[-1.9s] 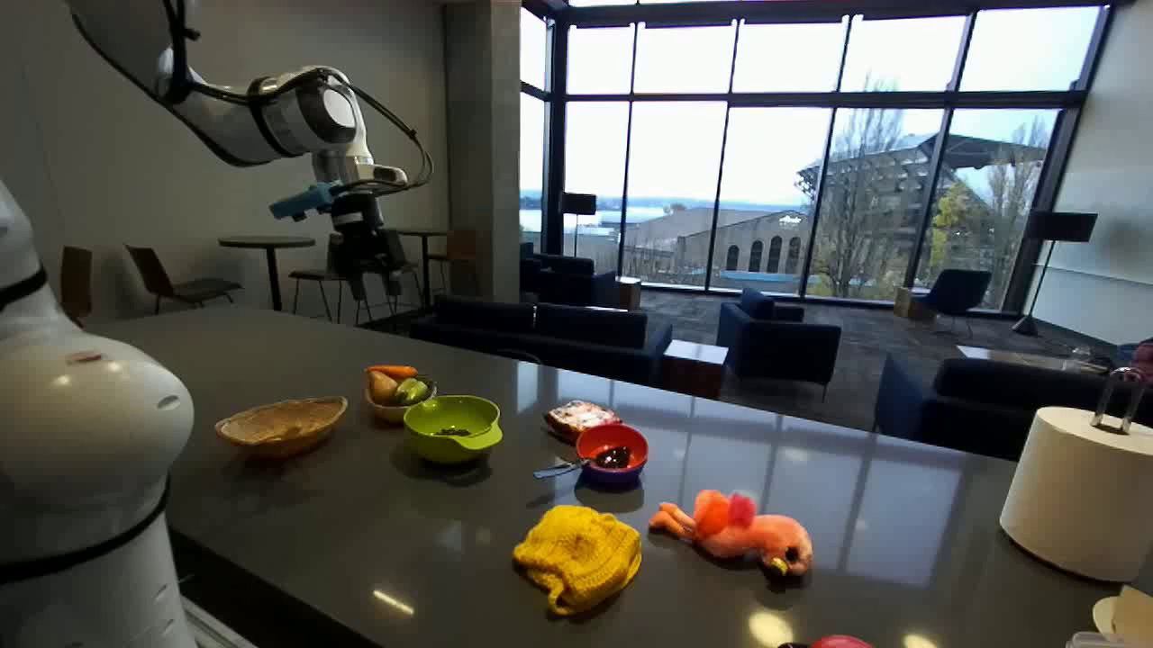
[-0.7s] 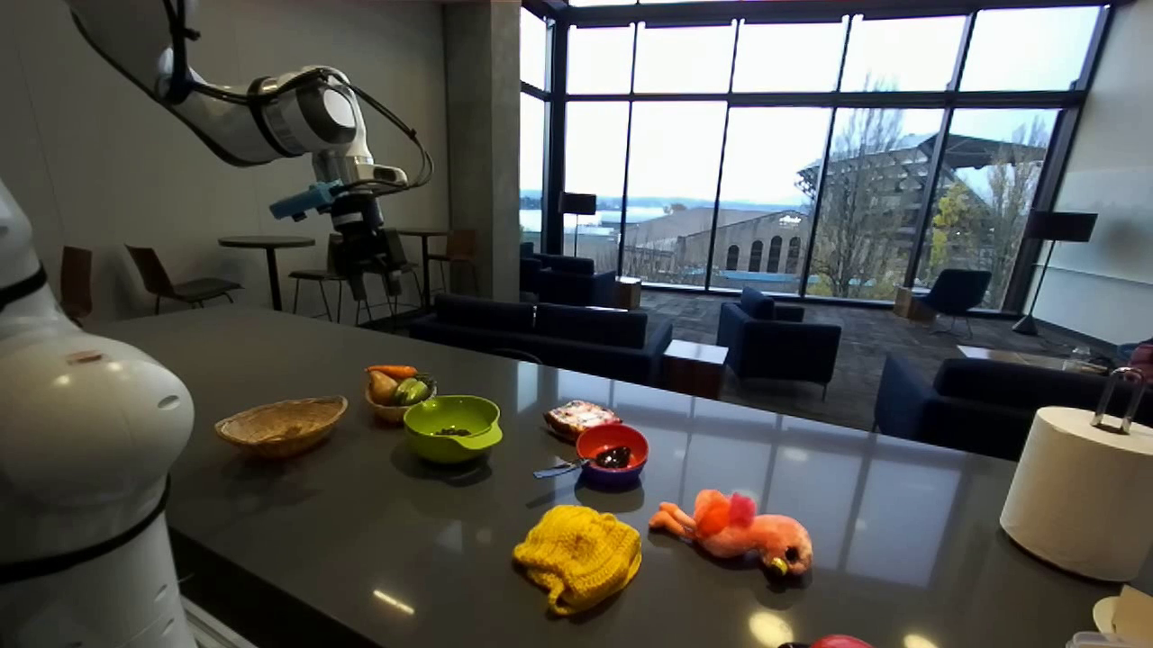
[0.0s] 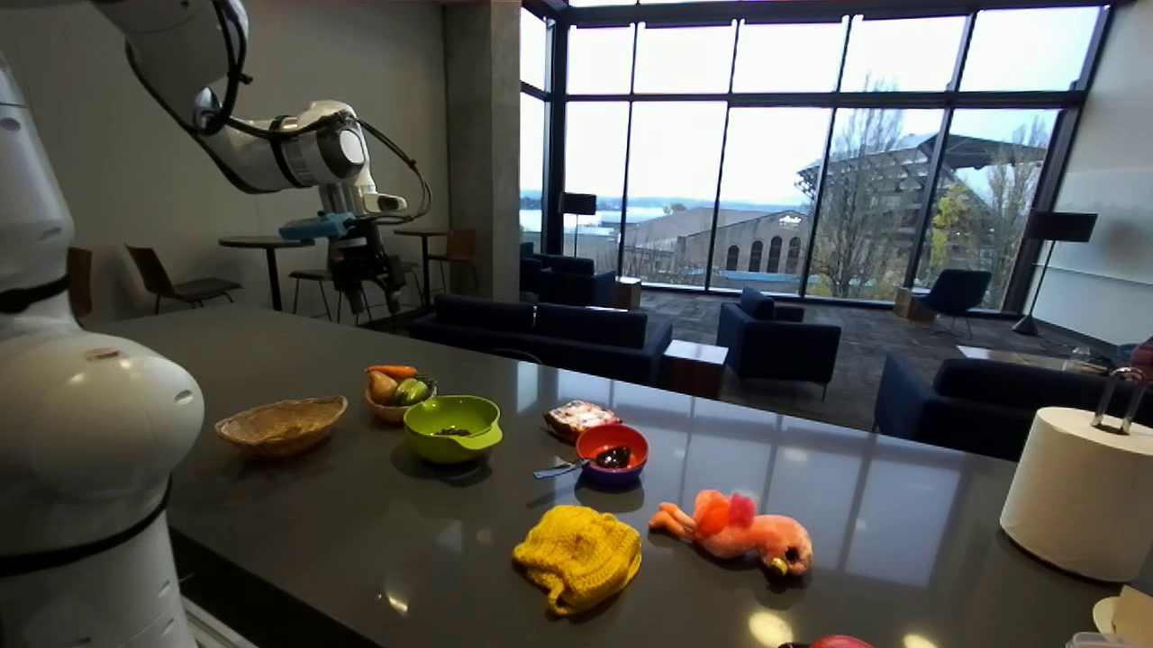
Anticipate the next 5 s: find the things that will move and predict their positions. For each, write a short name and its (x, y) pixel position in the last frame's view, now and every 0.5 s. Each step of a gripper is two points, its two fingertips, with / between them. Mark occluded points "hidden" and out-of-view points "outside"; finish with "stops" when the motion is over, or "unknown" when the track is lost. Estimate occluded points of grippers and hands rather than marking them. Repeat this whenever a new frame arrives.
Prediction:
robot gripper: (357, 313)/(395, 310) (366, 324)/(403, 321) (391, 326)/(429, 324) (398, 329)/(436, 328) (401, 338)/(439, 339) (403, 352)/(440, 355) (405, 369)/(440, 374) (409, 376)/(441, 381) (416, 378)/(435, 383) stops

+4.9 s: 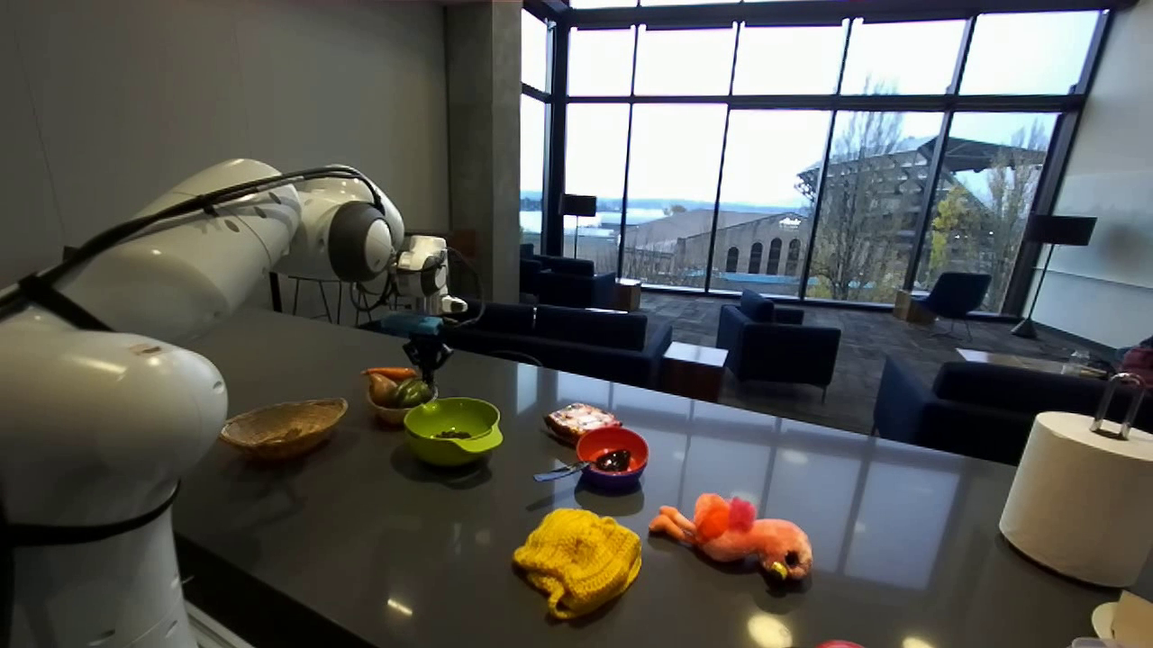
green striped squash: (413, 392) (413, 378) (415, 364) (436, 352) (446, 362) (455, 373) (457, 384) (454, 397) (455, 409) (456, 421) (456, 421)
robot gripper: (423, 378)/(431, 382) (423, 360)/(431, 363) (426, 342)/(433, 346) (444, 329)/(451, 332) (455, 339)/(463, 342) (467, 351)/(474, 354) (470, 362)/(477, 366) (465, 370)/(475, 373) (454, 364)/(479, 367) (444, 358)/(482, 361) (427, 352)/(465, 355)

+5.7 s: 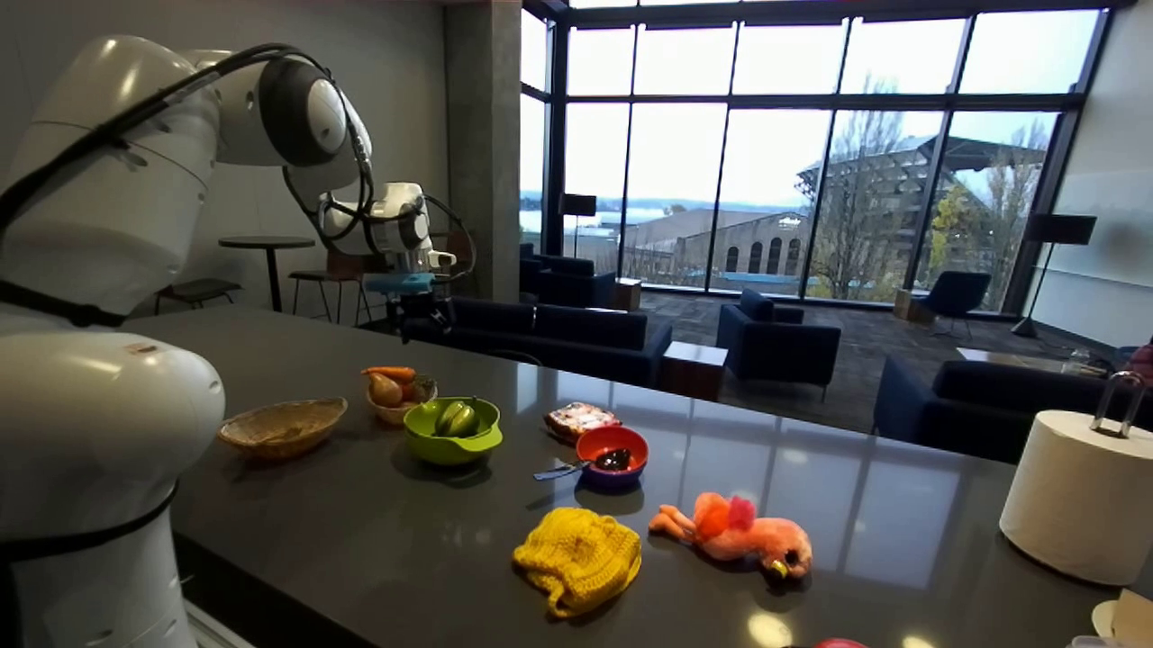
robot gripper: (404, 344)/(443, 346) (392, 347)/(432, 348) (380, 351)/(421, 351) (369, 353)/(412, 351) (360, 354)/(404, 352) (352, 355)/(397, 353) (349, 358)/(392, 355) (346, 362)/(388, 358) (340, 369)/(382, 365) (346, 378)/(388, 373) (355, 380)/(395, 374)

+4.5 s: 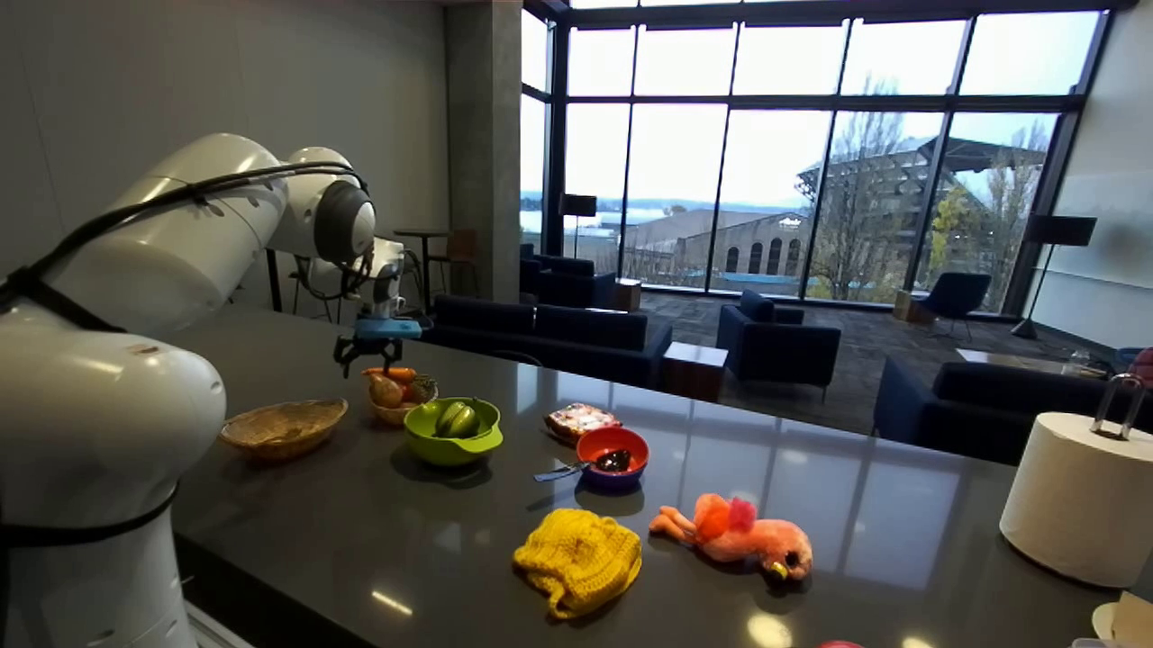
tan pear: (386, 391) (386, 391) (386, 391) (386, 391) (386, 391) (387, 391) (388, 391) (391, 391) (399, 389) (407, 382) (424, 367)
robot gripper: (346, 378)/(387, 373) (354, 380)/(394, 374) (360, 382)/(398, 377) (368, 383)/(398, 378) (376, 379)/(395, 375) (382, 372)/(394, 369) (388, 367)/(395, 365) (393, 367)/(401, 365) (398, 364)/(405, 362) (406, 357)/(414, 355) (421, 344)/(429, 342)

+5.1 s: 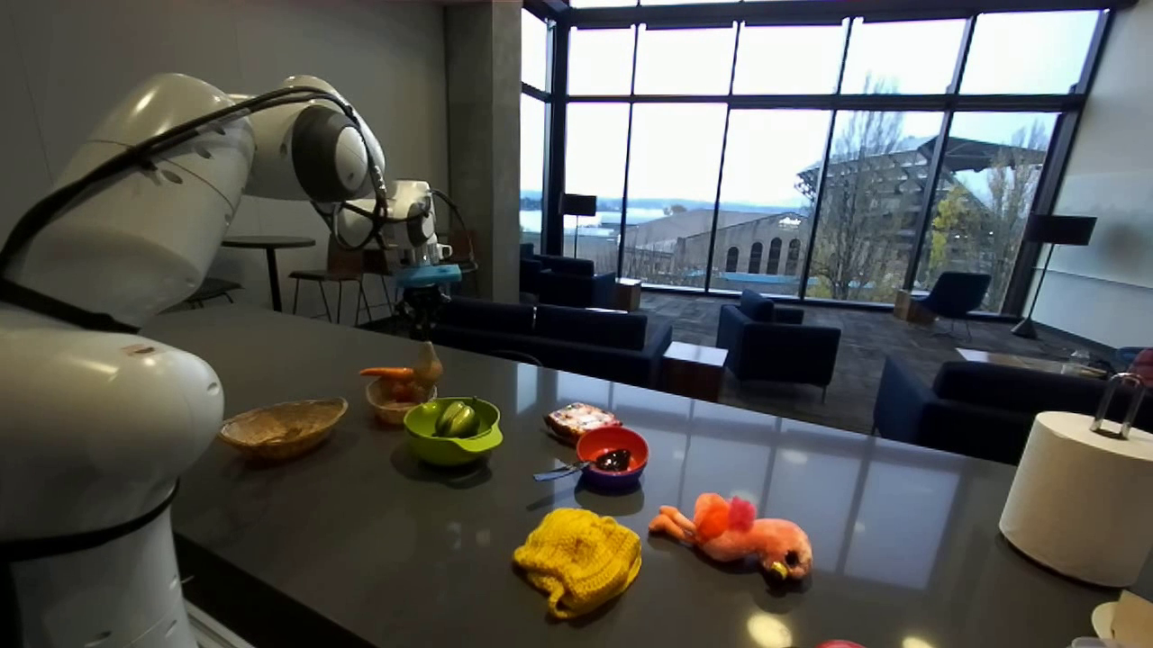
tan pear: (427, 365) (435, 360) (450, 364) (459, 373) (463, 382) (463, 387) (463, 389) (461, 398) (457, 417) (456, 427) (456, 427)
robot gripper: (423, 342)/(431, 340) (433, 337)/(440, 335) (447, 338)/(454, 337) (456, 347)/(463, 346) (461, 355)/(468, 354) (461, 362)/(468, 360) (460, 363)/(467, 362) (457, 371)/(465, 369) (448, 366)/(470, 364) (425, 352)/(465, 349) (405, 346)/(450, 342)

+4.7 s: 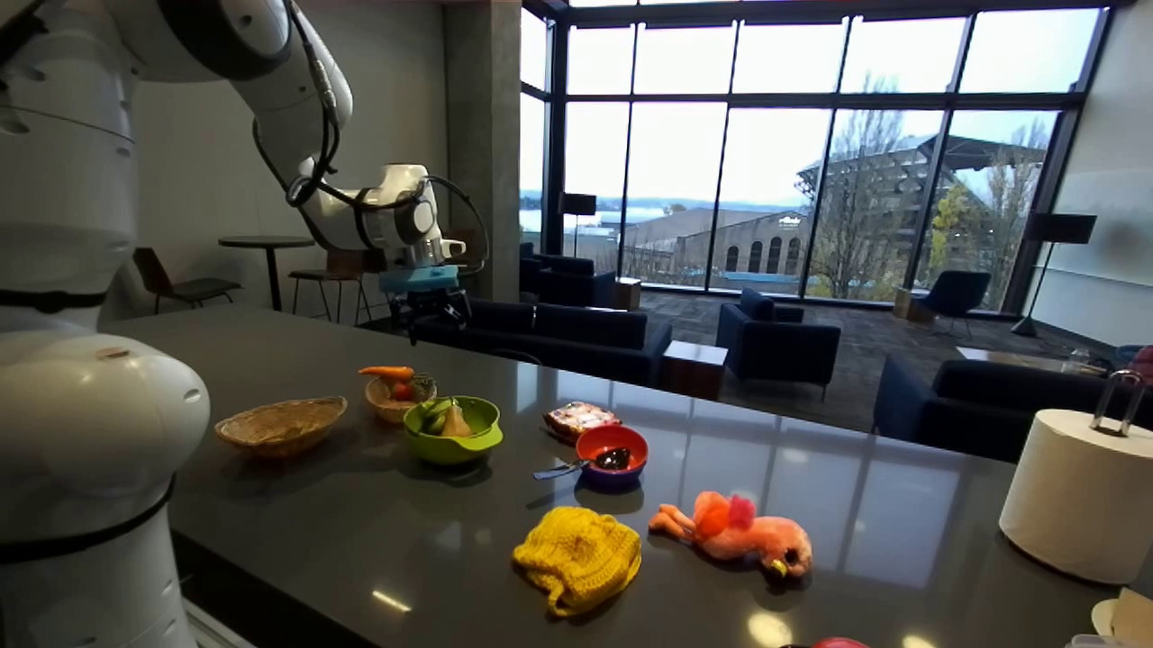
robot gripper: (413, 346)/(458, 342) (399, 346)/(444, 342) (387, 346)/(432, 343) (383, 352)/(428, 348) (382, 359)/(425, 355) (383, 367)/(422, 362) (384, 374)/(420, 369) (388, 379)/(420, 373) (396, 383)/(420, 378) stops

